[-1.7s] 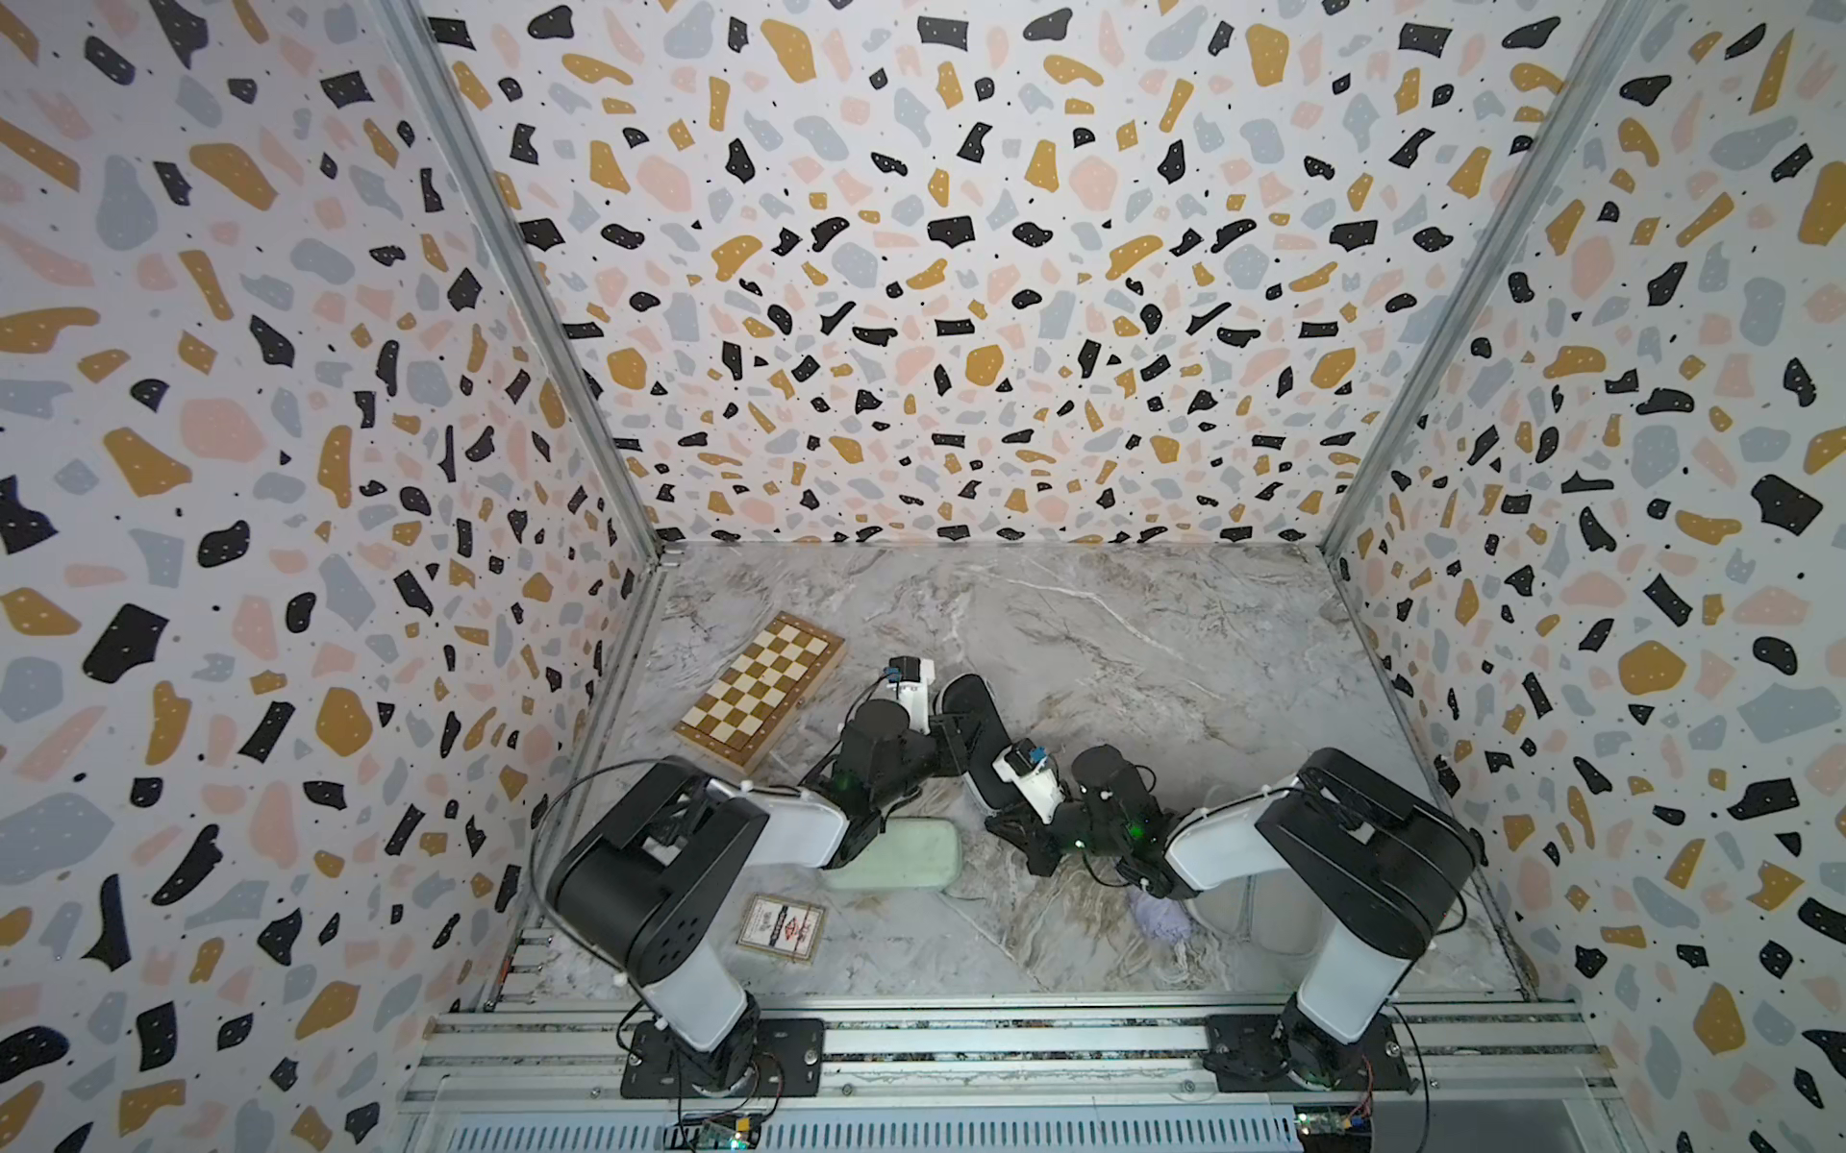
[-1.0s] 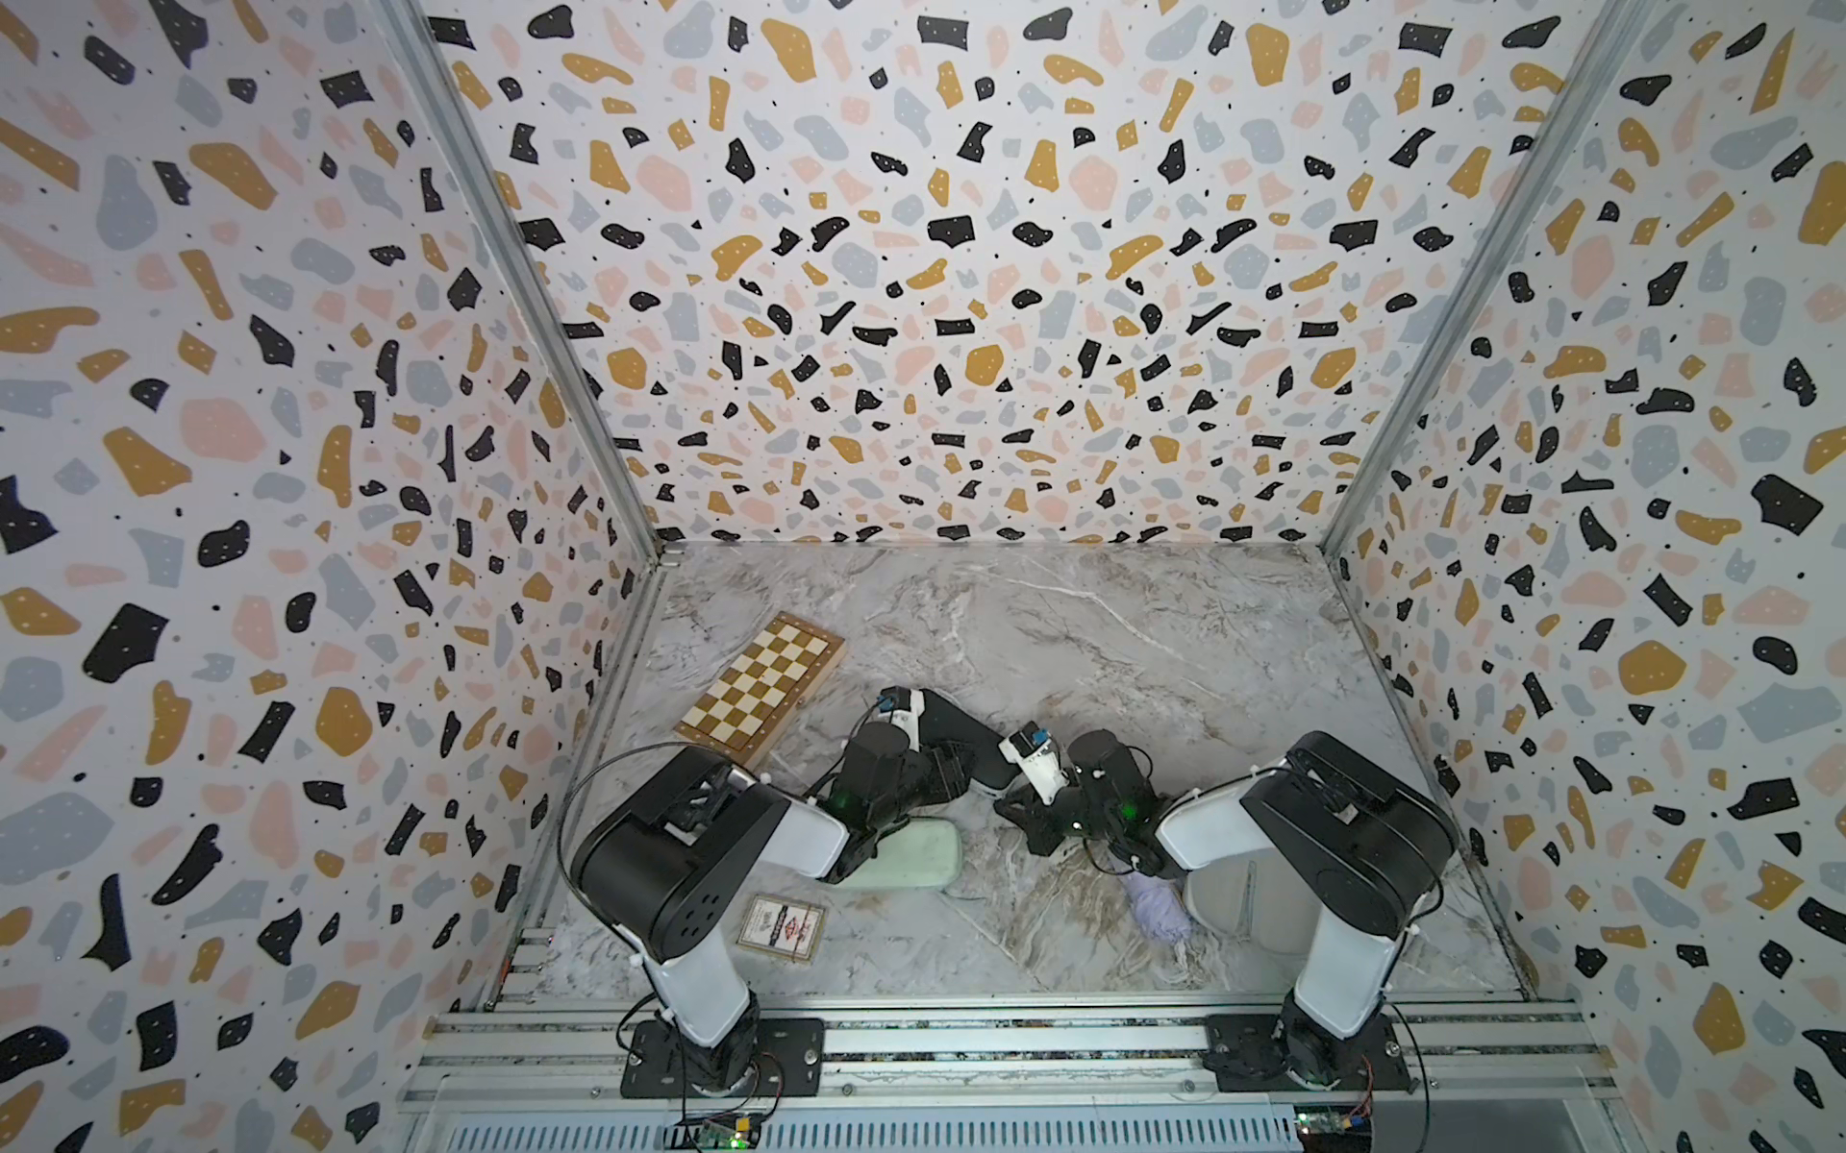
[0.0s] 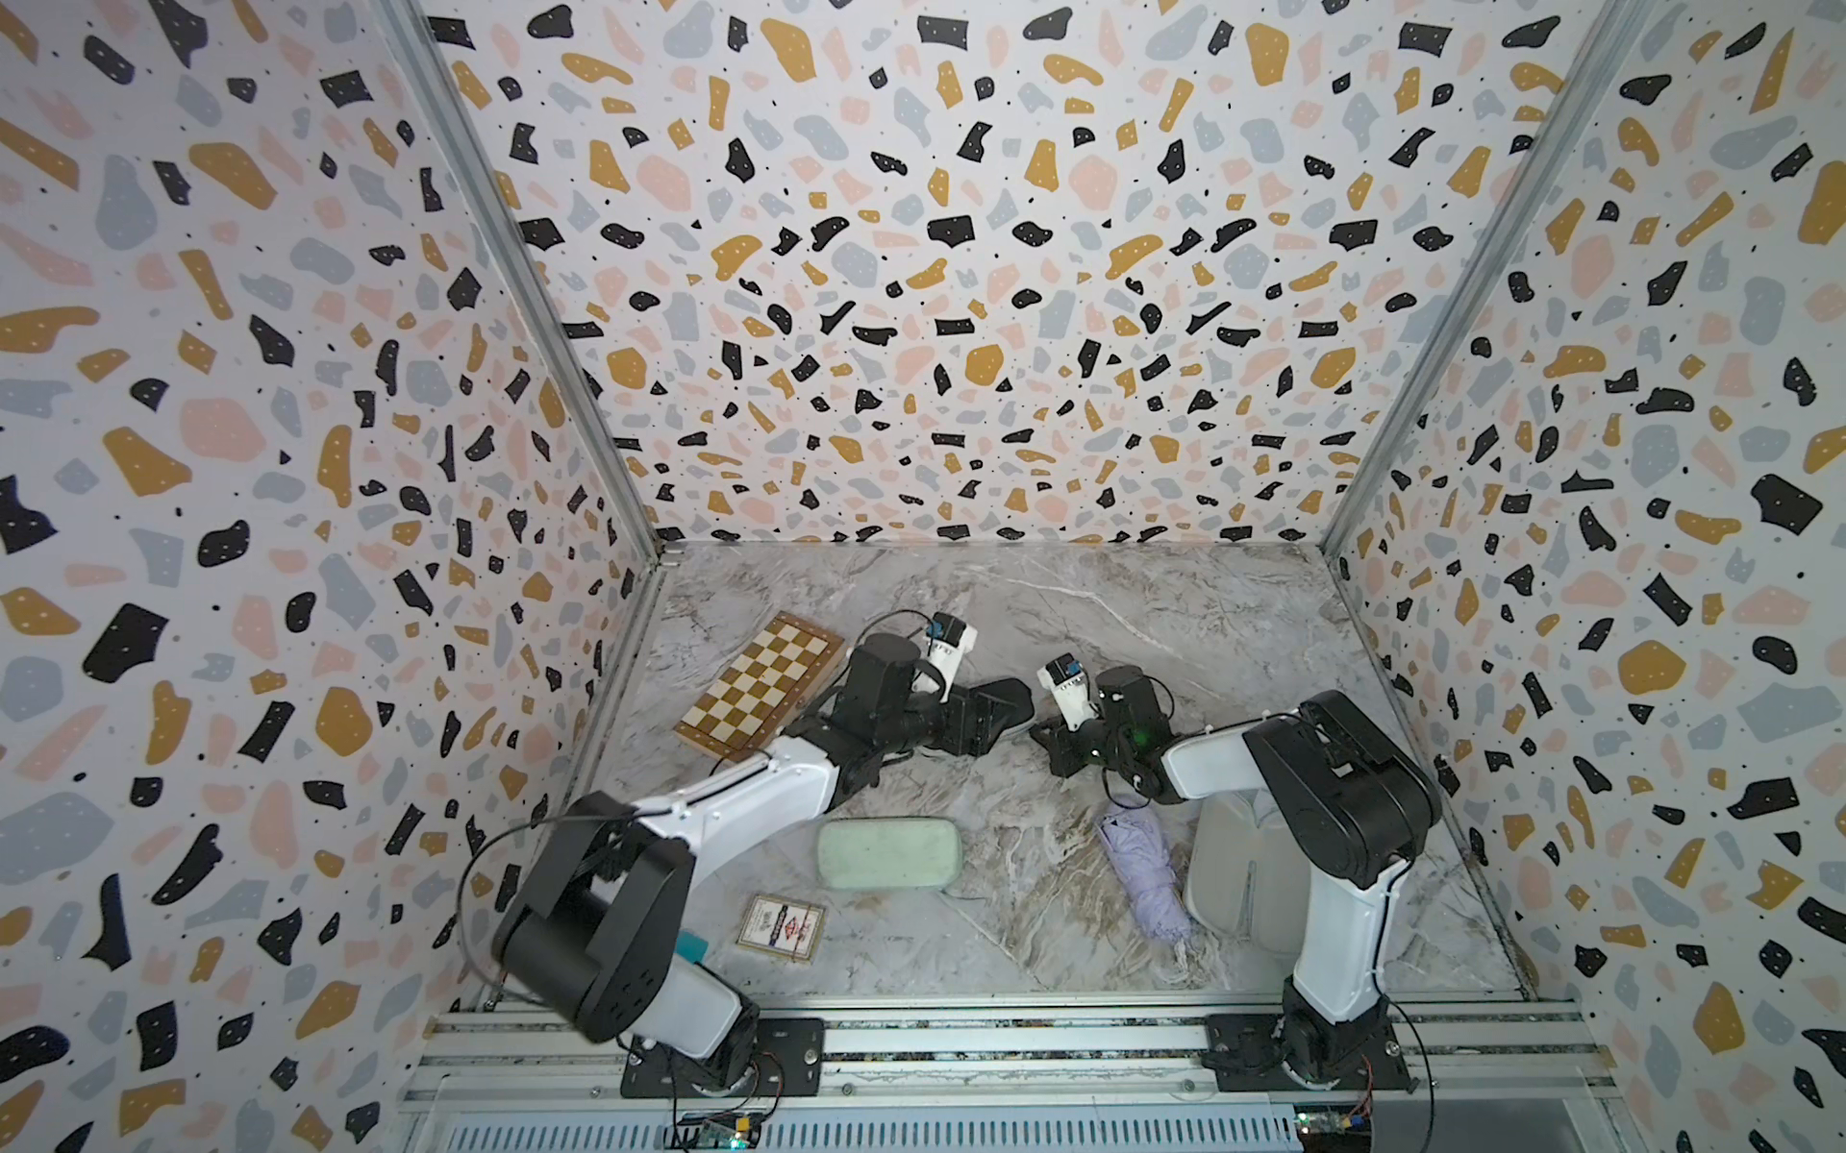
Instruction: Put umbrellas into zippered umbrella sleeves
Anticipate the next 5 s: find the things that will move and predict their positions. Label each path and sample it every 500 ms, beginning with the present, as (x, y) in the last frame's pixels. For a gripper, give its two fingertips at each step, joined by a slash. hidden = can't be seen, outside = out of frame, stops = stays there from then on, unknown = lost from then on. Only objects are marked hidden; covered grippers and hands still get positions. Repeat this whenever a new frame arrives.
right gripper: (1030, 729)/(1033, 738) (1035, 728)/(1038, 736) (1038, 726)/(1041, 735) (1038, 726)/(1041, 734) (1038, 727)/(1041, 735) (1038, 738)/(1041, 747) (1038, 724)/(1041, 732) (1025, 744)/(1030, 752) (992, 783)/(998, 791) (989, 803)/(994, 812) (1009, 794)/(1015, 802)

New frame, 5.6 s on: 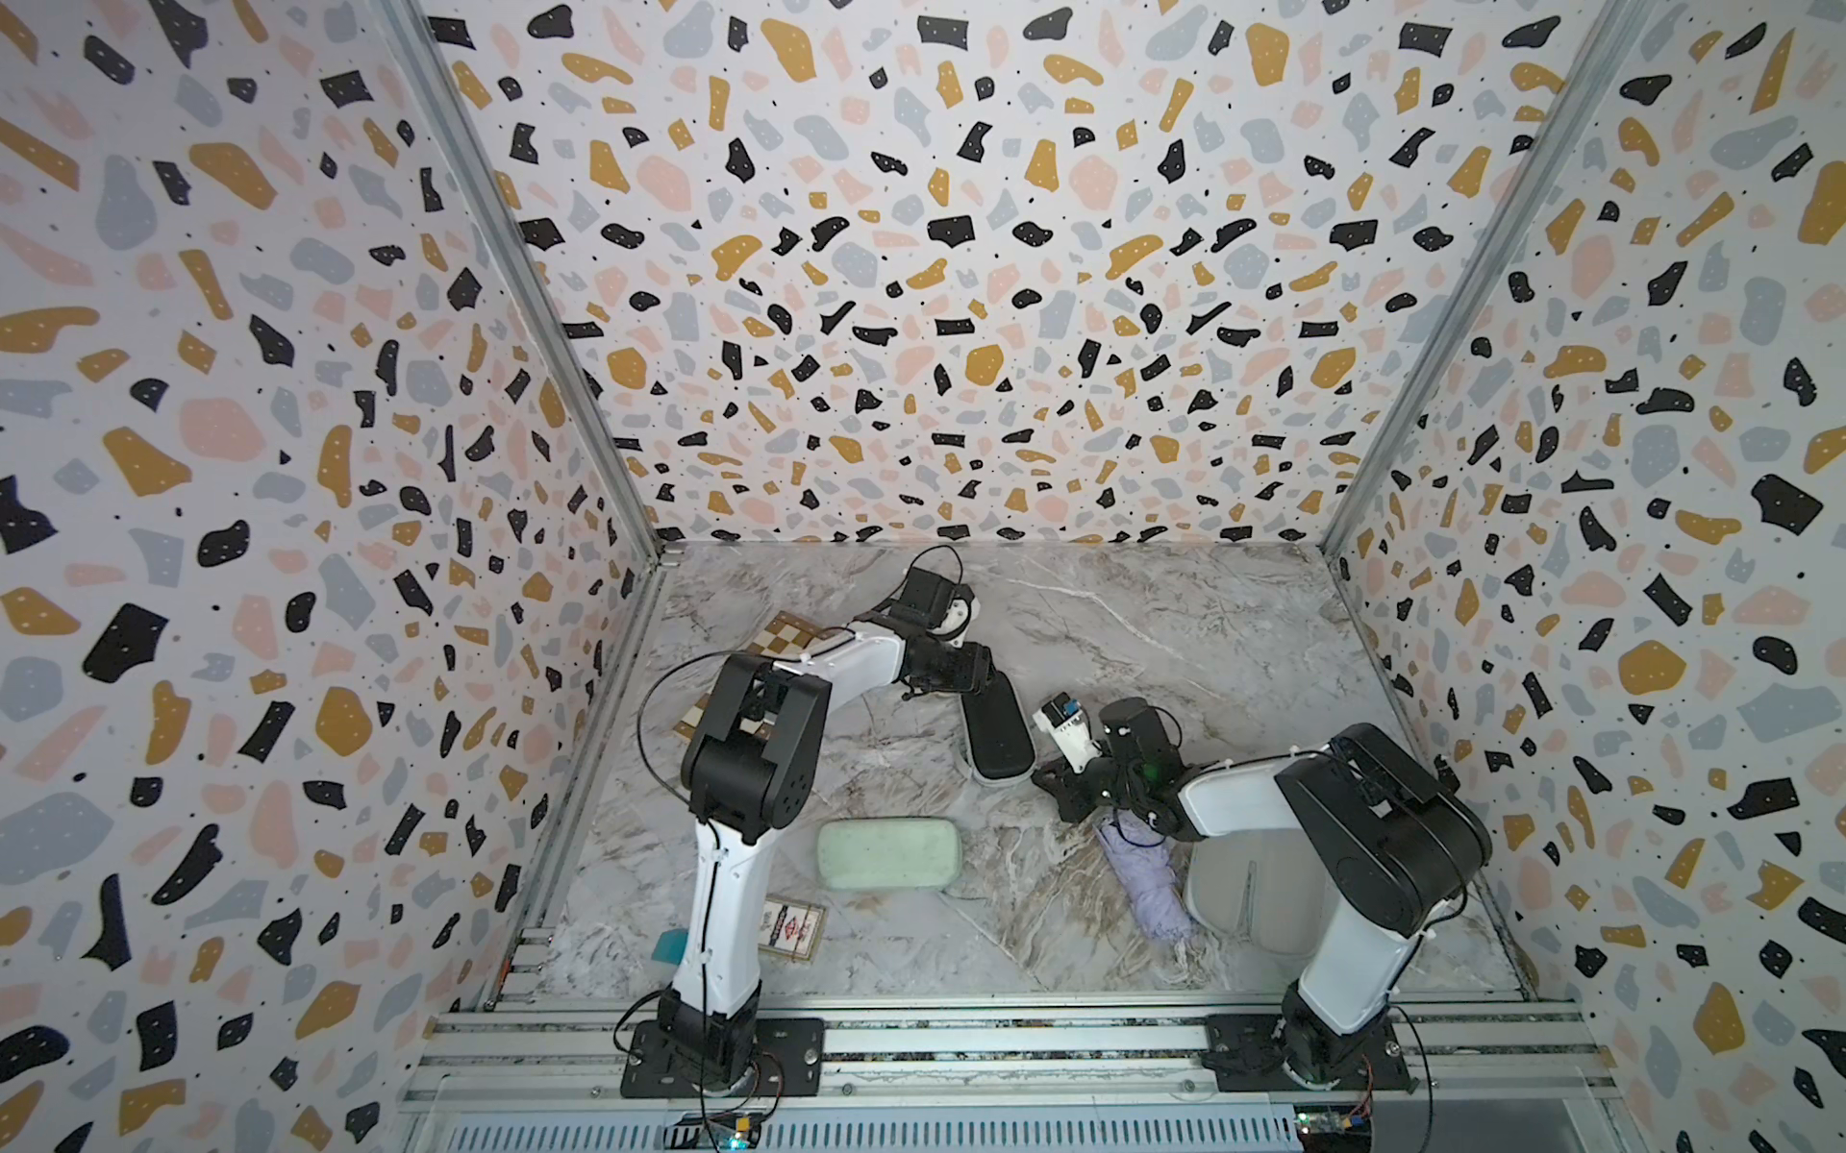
black zippered umbrella sleeve: (992, 721) (989, 724) (982, 726) (974, 738) (973, 732) (975, 721) (974, 722) (967, 725) (948, 728) stops
left gripper: (987, 666)/(966, 692) (981, 669)/(960, 695) (976, 669)/(956, 695) (966, 680)/(948, 706) (953, 681)/(937, 709) (940, 677)/(926, 709) (940, 677)/(926, 709) (939, 684)/(925, 714) (914, 697)/(904, 727) (892, 716)/(884, 748) (927, 737)/(919, 773)
right gripper: (1033, 773)/(1038, 781) (1033, 770)/(1038, 778) (1011, 789)/(1017, 797) (979, 807)/(985, 815) (991, 791)/(997, 799) (1015, 767)/(1021, 775) (1011, 779)/(1017, 788) (996, 789)/(1001, 798) (976, 785)/(981, 794) (967, 786)/(974, 796) (991, 786)/(1008, 813)

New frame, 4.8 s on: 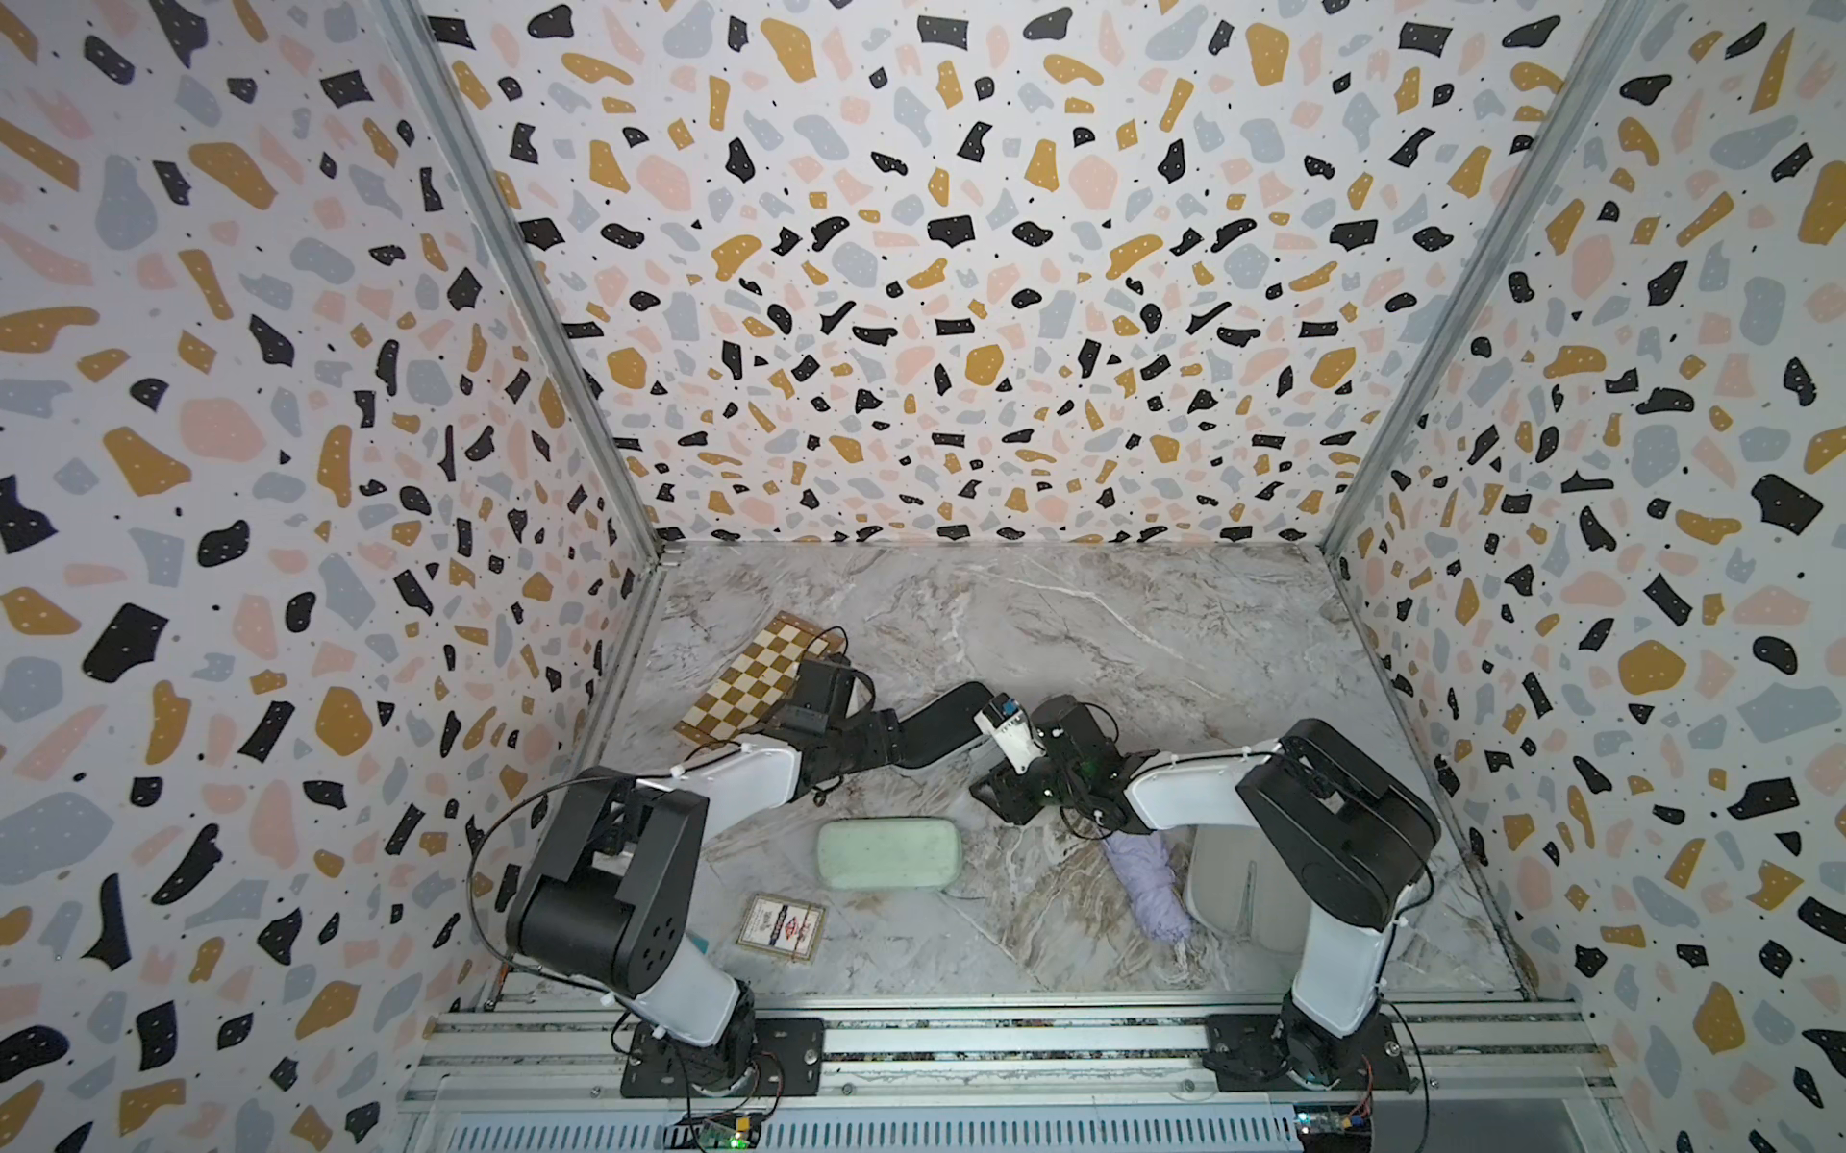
folded lavender umbrella: (1145, 871) (1145, 871) (1145, 871) (1153, 871) (1151, 871) (1081, 836) (1051, 825) (1044, 830) (1044, 827) (1035, 839) (1070, 830)
lavender zippered sleeve with grey lining: (1255, 879) (1255, 879) (1255, 879) (1255, 879) (1255, 879) (1255, 879) (1222, 852) (1171, 804) (1159, 790) stops
left gripper: (897, 726)/(891, 758) (972, 752)/(960, 796) (1084, 831)/(1067, 876) (1165, 863)/(1147, 914) (1182, 846)/(1151, 887) (1107, 823)/(1070, 853) (1075, 817)/(1034, 843) (1070, 822)/(1027, 847) (1073, 819)/(1027, 845) (1061, 827)/(1015, 850) (1101, 819)/(1055, 841)
right gripper: (972, 784)/(981, 796) (1018, 790)/(1050, 839) (1118, 749)/(1131, 796) (1173, 742)/(1176, 788) (1174, 749)/(1180, 795) (1163, 771)/(1164, 814) (1118, 777)/(1124, 817) (1067, 741)/(1076, 778) (1067, 718)/(1076, 752) (1139, 724)/(1151, 767) (1185, 719)/(1194, 763)

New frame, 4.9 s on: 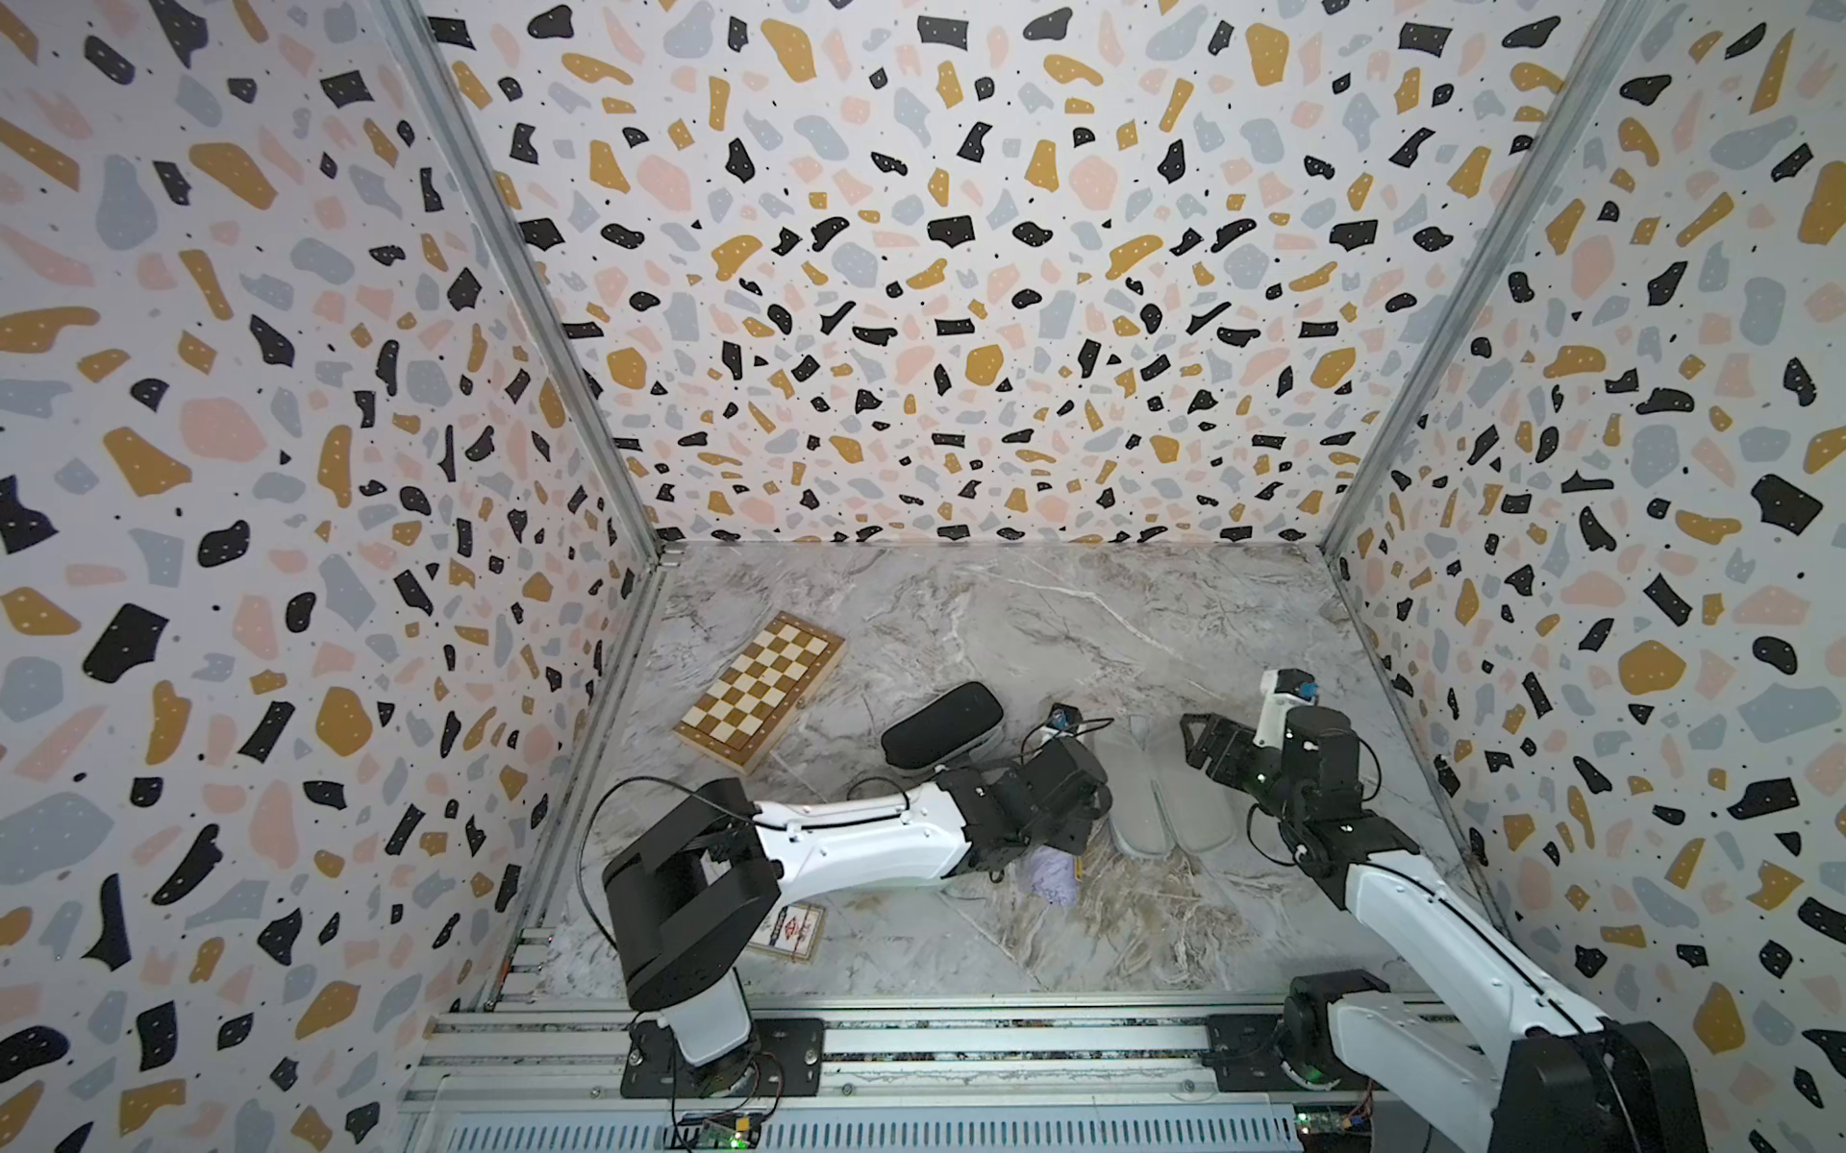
folded lavender umbrella: (1056, 836) (1125, 807) (1111, 787) (1116, 776) (1113, 770) (1096, 773) (1090, 767) (1082, 767) (1077, 767) (1076, 765) hidden
lavender zippered sleeve with grey lining: (1165, 790) (1165, 787) (1151, 775) (1144, 774) (1134, 773) (1113, 773) (1113, 773) (1105, 766) (1102, 764) (1091, 762) (1078, 761)
left gripper: (1087, 824)/(1041, 847) (1157, 796)/(1111, 816) (1139, 775)/(1093, 796) (1145, 765)/(1099, 783) (1142, 758)/(1096, 775) (1125, 761)/(1079, 775) (1122, 752)/(1073, 767) (1114, 759)/(1065, 773) (1097, 756)/(1058, 779) (1051, 748)/(1036, 785) (1048, 742)/(1039, 778)
right gripper: (1183, 718)/(1191, 761) (1197, 724)/(1203, 770) (1191, 726)/(1200, 773) (1173, 743)/(1185, 785) (1162, 752)/(1177, 793) (1162, 752)/(1177, 793) (1162, 749)/(1177, 790) (1167, 739)/(1181, 780) (1170, 738)/(1183, 777) (1139, 741)/(1148, 776) (1114, 741)/(1123, 775)

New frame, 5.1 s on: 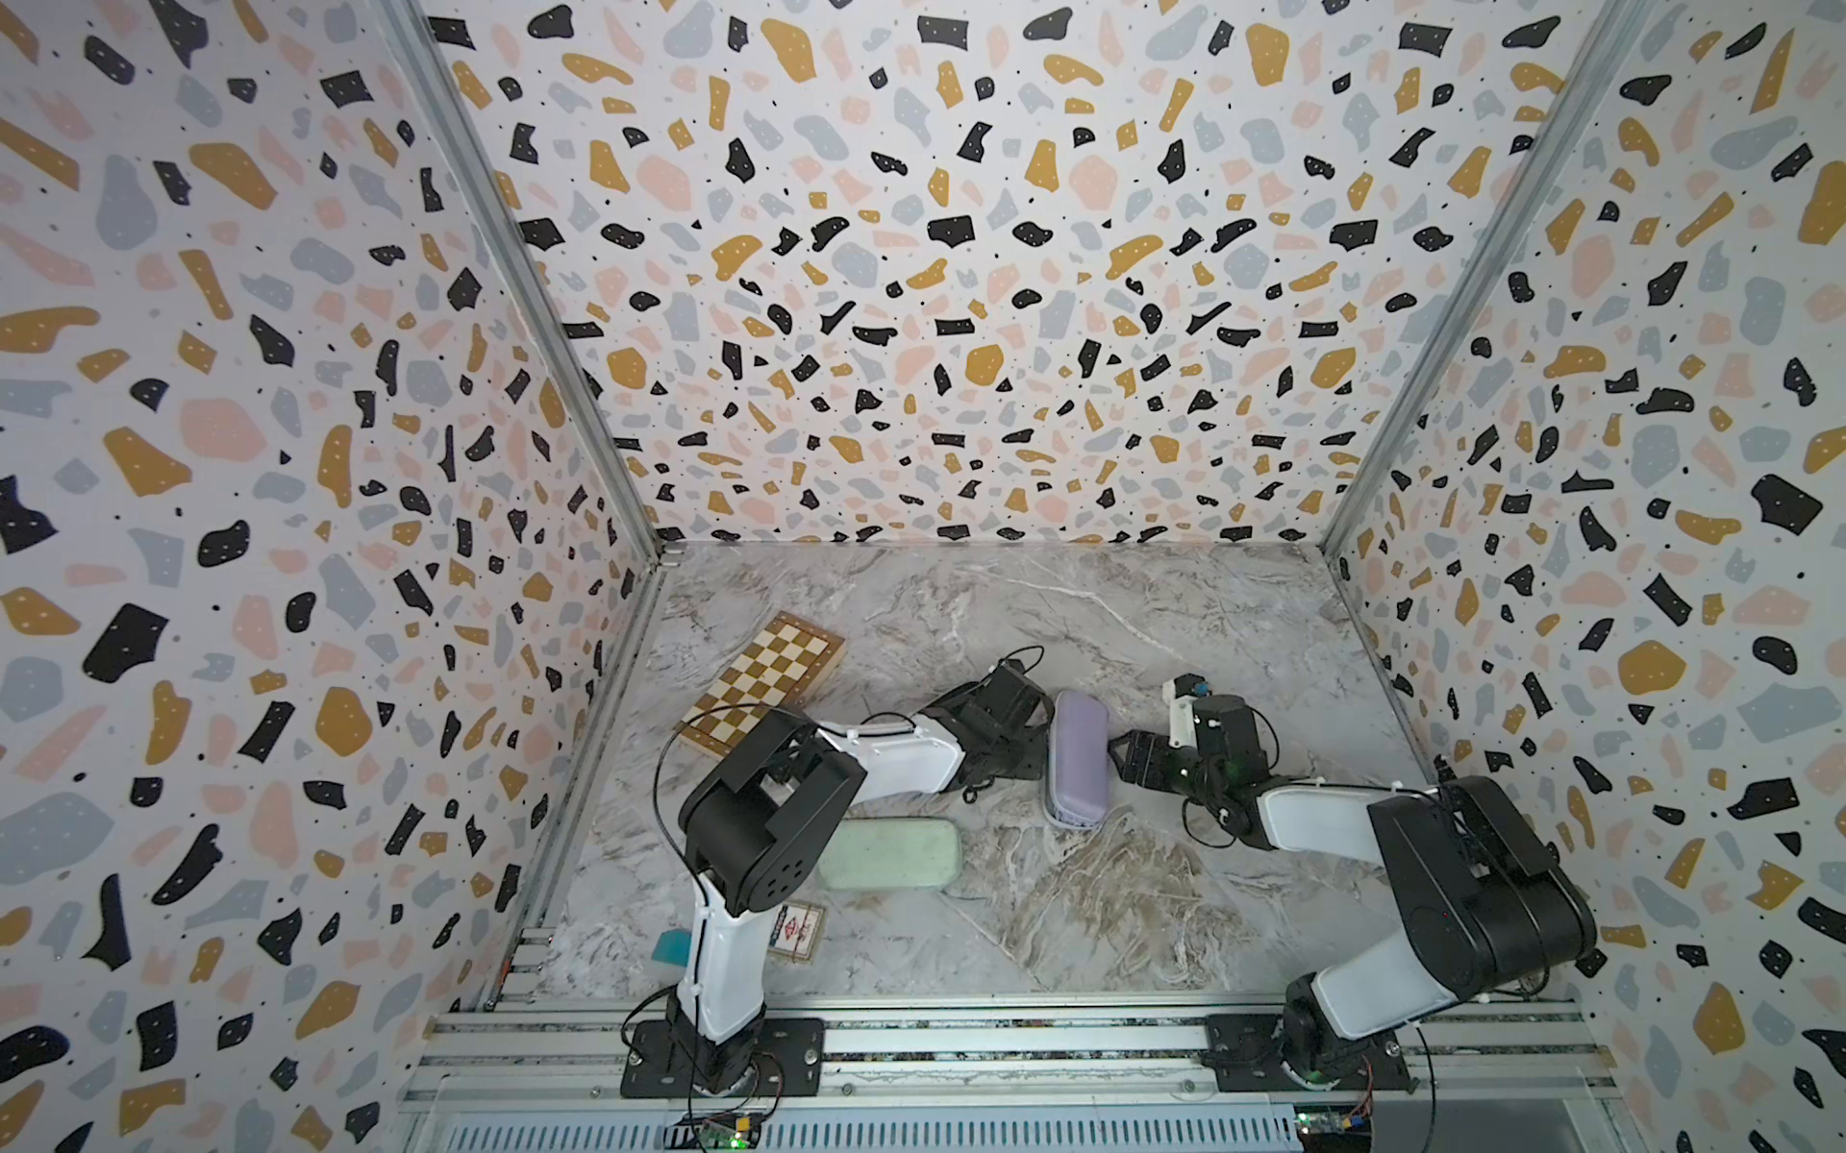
right gripper: (1111, 741)/(1119, 775) (1108, 729)/(1119, 770) (1076, 749)/(1099, 787) (1081, 749)/(1106, 789) (1087, 747)/(1113, 787) (1082, 749)/(1109, 789) (1075, 749)/(1101, 790) (1070, 749)/(1096, 790) (1071, 751)/(1098, 791) (1064, 756)/(1095, 796) (1046, 757)/(1081, 794)

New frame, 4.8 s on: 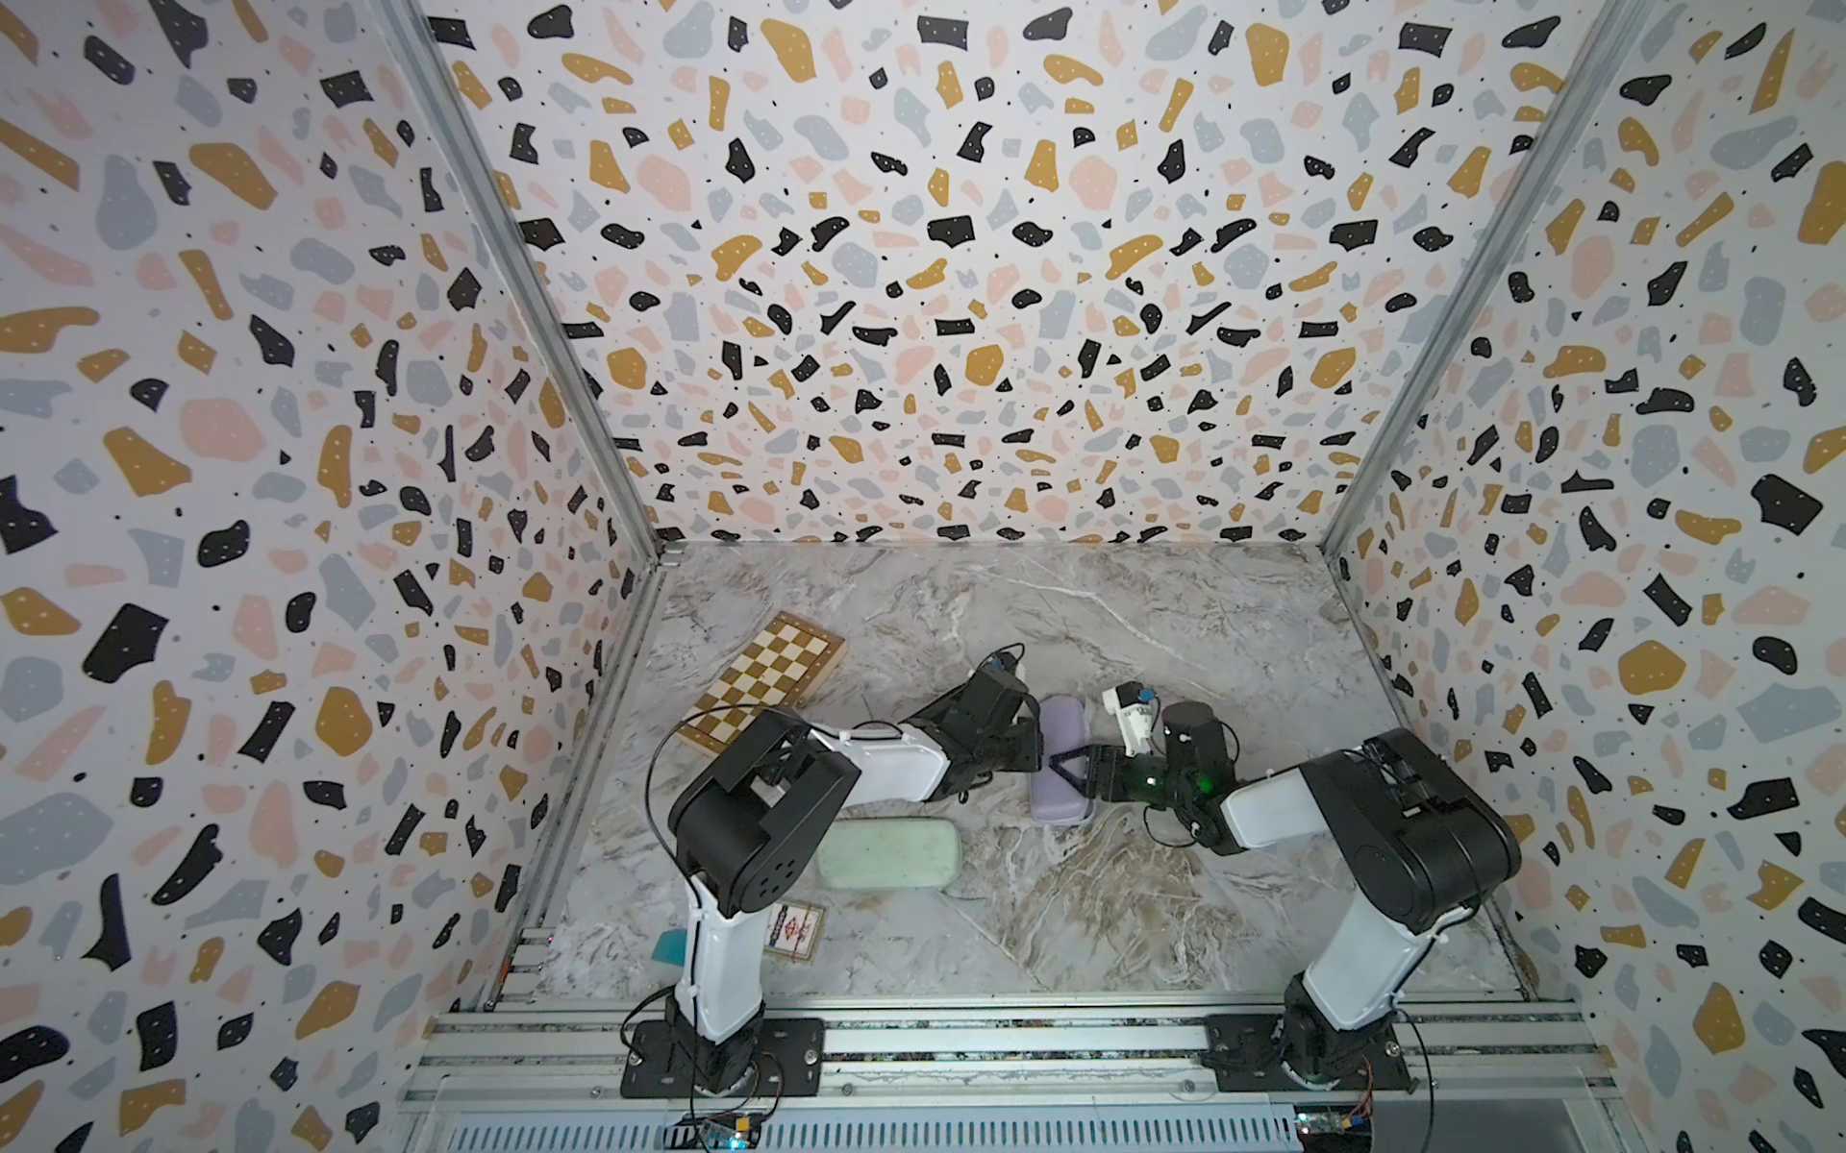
lavender zippered sleeve with grey lining: (1061, 761) (1058, 758) (1075, 744) (1079, 742) (1040, 793) (1010, 839) (997, 841) (984, 842) (982, 853) (989, 868) (989, 868)
left gripper: (1041, 738)/(1033, 770) (1035, 741)/(1027, 773) (1026, 763)/(1006, 808) (1018, 791)/(982, 848) (1016, 829)/(955, 895) (1017, 824)/(954, 890) (1011, 824)/(948, 889) (1006, 828)/(941, 887) (1008, 846)/(937, 888) (1015, 859)/(940, 894) (1015, 859)/(940, 894)
right gripper: (1050, 758)/(1085, 796) (1041, 755)/(1076, 793) (1061, 747)/(1098, 789) (1069, 753)/(1115, 801) (1038, 816)/(1102, 868) (1011, 863)/(1080, 905) (1007, 854)/(1073, 902) (1022, 823)/(1061, 876) (1067, 775)/(1041, 831) (1048, 824)/(1040, 876) (1041, 830)/(1035, 885)

